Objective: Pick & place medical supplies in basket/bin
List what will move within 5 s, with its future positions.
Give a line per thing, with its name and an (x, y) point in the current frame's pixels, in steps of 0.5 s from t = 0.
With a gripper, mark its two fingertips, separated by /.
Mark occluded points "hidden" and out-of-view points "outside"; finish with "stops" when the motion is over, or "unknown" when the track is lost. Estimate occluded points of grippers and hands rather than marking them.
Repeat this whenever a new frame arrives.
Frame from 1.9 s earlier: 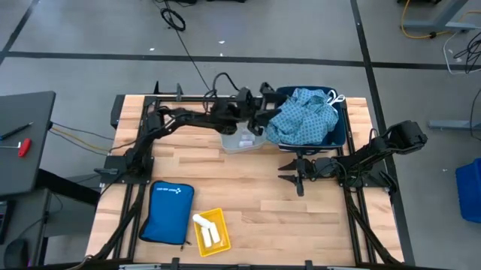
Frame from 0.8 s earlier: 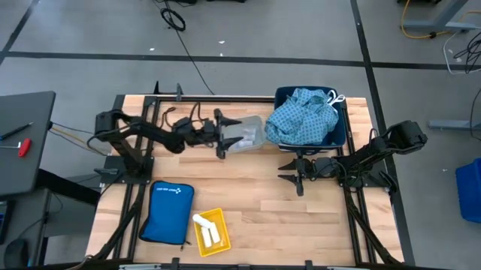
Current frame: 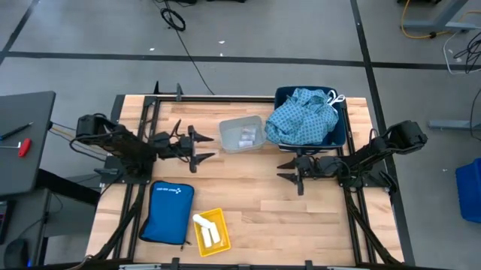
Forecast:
robot's left gripper: (215, 140)/(216, 153) (212, 145)/(212, 158) (212, 148)/(212, 162) (211, 166)/(206, 179) (213, 161)/(209, 174) (211, 167)/(205, 180) (206, 159)/(202, 173) (200, 149)/(197, 164) (193, 147)/(190, 162) stops
robot's right gripper: (277, 175)/(277, 168) (284, 186)/(284, 179) (288, 191)/(287, 186) (287, 190)/(286, 185) (287, 190)/(287, 185) (294, 198)/(292, 193) (324, 217)/(320, 213) (336, 221)/(331, 217) (317, 200)/(313, 195) (310, 187)/(308, 182) (307, 179)/(305, 175)

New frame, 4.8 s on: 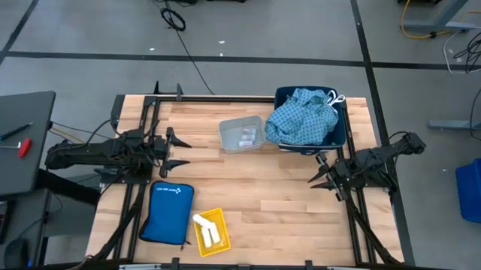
robot's left gripper: (192, 147)/(190, 161) (192, 146)/(190, 160) (192, 152)/(188, 167) stops
robot's right gripper: (310, 187)/(308, 182) (305, 172)/(304, 167) (303, 172)/(302, 167) (303, 172)/(302, 167) (304, 177)/(303, 172) stops

